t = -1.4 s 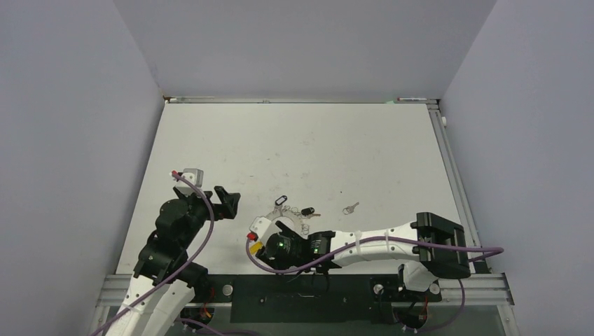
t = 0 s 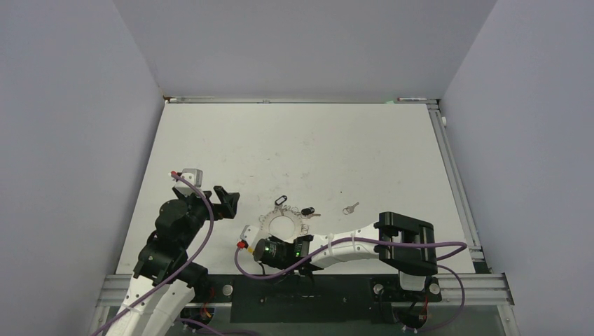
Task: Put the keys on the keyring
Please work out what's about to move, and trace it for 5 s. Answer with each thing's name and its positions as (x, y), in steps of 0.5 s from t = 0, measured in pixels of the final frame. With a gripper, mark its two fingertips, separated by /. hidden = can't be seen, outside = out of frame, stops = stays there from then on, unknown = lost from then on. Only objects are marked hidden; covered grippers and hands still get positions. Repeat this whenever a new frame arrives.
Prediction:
robot's left gripper: (212, 192)/(238, 193) (213, 192)/(238, 193) (213, 192)/(238, 193) (213, 192)/(238, 194) (213, 192)/(238, 194) (213, 192)/(238, 194) (215, 193)/(240, 194) (222, 188)/(245, 196) (247, 200)/(258, 223) (276, 233)/(276, 249) (284, 233)/(285, 247)
robot's right gripper: (273, 254)/(275, 250) (274, 251)/(274, 250) (276, 249)/(278, 246) (273, 252)/(277, 244) (270, 249)/(274, 242) (273, 245)/(274, 245) (275, 240)/(275, 239) (280, 232)/(280, 232) (289, 229)/(289, 229) (287, 233)/(287, 233) (287, 238)/(287, 238)

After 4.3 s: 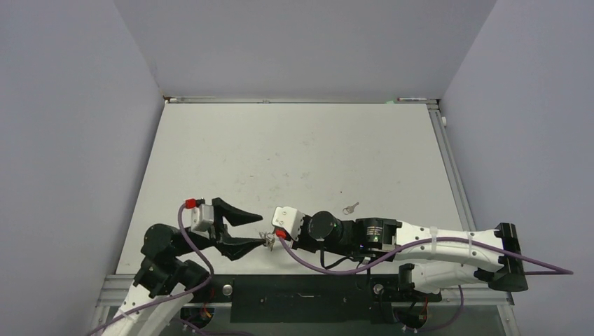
robot's left gripper: (263, 219)/(266, 238) (284, 239)/(284, 250) (284, 231)/(286, 244) (287, 237)/(287, 241) (287, 240)/(287, 240) (284, 240)/(284, 240) (280, 235)/(280, 235) (277, 238)/(277, 238) stops
robot's right gripper: (289, 233)/(289, 232) (287, 236)/(287, 236) (285, 237)/(285, 237) (283, 239)/(283, 238) (284, 240)/(284, 239) (283, 234)/(290, 208) (293, 229)/(305, 202) (285, 250)/(287, 229) (278, 245)/(279, 237) stops

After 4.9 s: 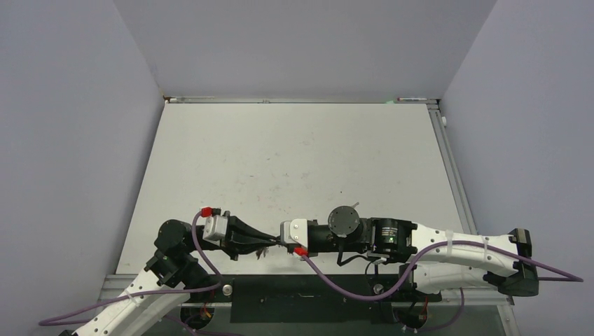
robot's left gripper: (277, 241)/(277, 241) (276, 229)/(277, 243) (273, 223)/(273, 239) (283, 238)/(282, 250) (285, 245)/(285, 247) (286, 244)/(286, 244) (287, 233)/(287, 233) (287, 227)/(287, 227) stops
robot's right gripper: (276, 242)/(276, 241) (279, 237)/(279, 237) (282, 241)/(282, 241) (284, 247)/(284, 247) (284, 248)/(284, 248) (286, 247)/(286, 247) (289, 240)/(289, 239) (285, 235)/(286, 226) (287, 229)/(289, 219) (286, 228)/(287, 222) (285, 229)/(285, 228)

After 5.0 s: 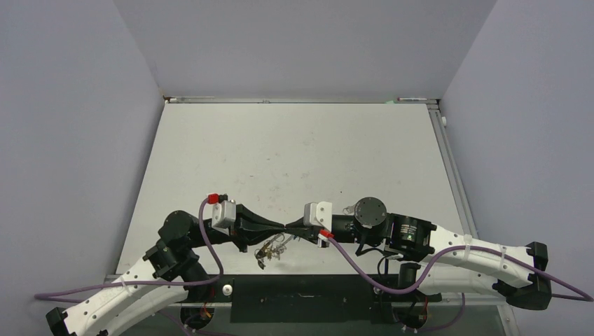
robot's left gripper: (285, 228)/(285, 228) (284, 224)/(284, 232) (273, 215)/(277, 240) (276, 227)/(277, 236) (278, 231)/(279, 235) (281, 235)/(281, 235) (280, 236)/(280, 236) (274, 232)/(274, 232) (270, 231)/(270, 231) (269, 231)/(269, 231) (264, 212)/(270, 242)
robot's right gripper: (285, 229)/(285, 228) (283, 231)/(283, 230) (282, 233)/(282, 233) (281, 236)/(281, 235) (282, 235)/(282, 235) (281, 235)/(281, 234) (279, 240)/(279, 225) (285, 236)/(287, 219) (274, 234)/(275, 226) (271, 231)/(271, 231) (269, 223)/(269, 222)

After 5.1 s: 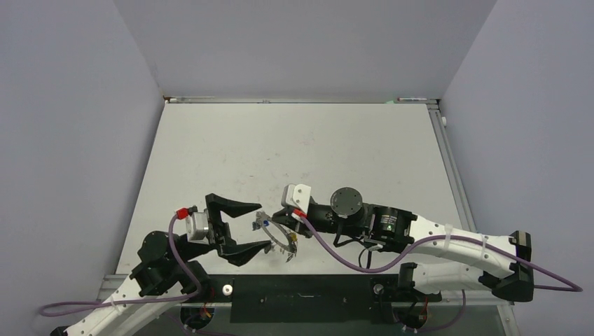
large metal keyring with tagged keys: (277, 233) (280, 219) (279, 220) (275, 217) (272, 214) (270, 211) (279, 218) (275, 215) (276, 223) (278, 227) (278, 227)
robot's left gripper: (261, 207)/(270, 239) (267, 200)/(279, 227) (267, 199)/(279, 220) (270, 196)/(282, 217) (261, 197)/(274, 217) (269, 190)/(283, 218) (278, 196)/(284, 207) (277, 206)/(280, 215) (282, 222)/(282, 222) (281, 227)/(281, 227) (280, 229)/(280, 229)
robot's right gripper: (273, 218)/(273, 217) (274, 199)/(274, 199) (273, 201)/(273, 201) (273, 200)/(273, 200) (278, 198)/(278, 198) (277, 200)/(277, 200) (274, 204)/(274, 204) (276, 215)/(276, 214) (276, 224)/(276, 224) (277, 230)/(281, 213) (308, 201)/(318, 185)

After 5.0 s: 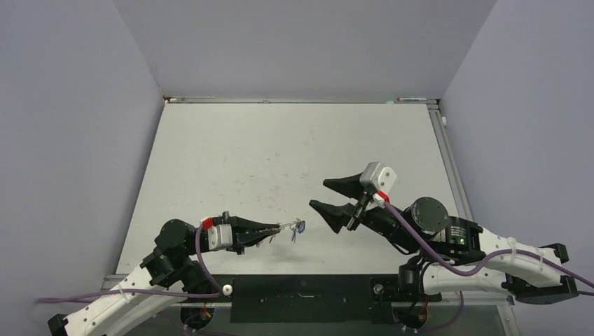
small silver key: hidden (350, 208) hidden hidden hidden hidden hidden hidden hidden (333, 199) (323, 191)
robot's right gripper: (309, 201)/(319, 184) (328, 175)/(351, 170) (335, 193)/(352, 192) (336, 202)/(346, 202) (340, 208)/(346, 208) (342, 210)/(346, 210) (343, 210)/(344, 210) (342, 209)/(343, 209) (337, 198)/(337, 198) (332, 190)/(333, 190) (323, 182)/(324, 182)

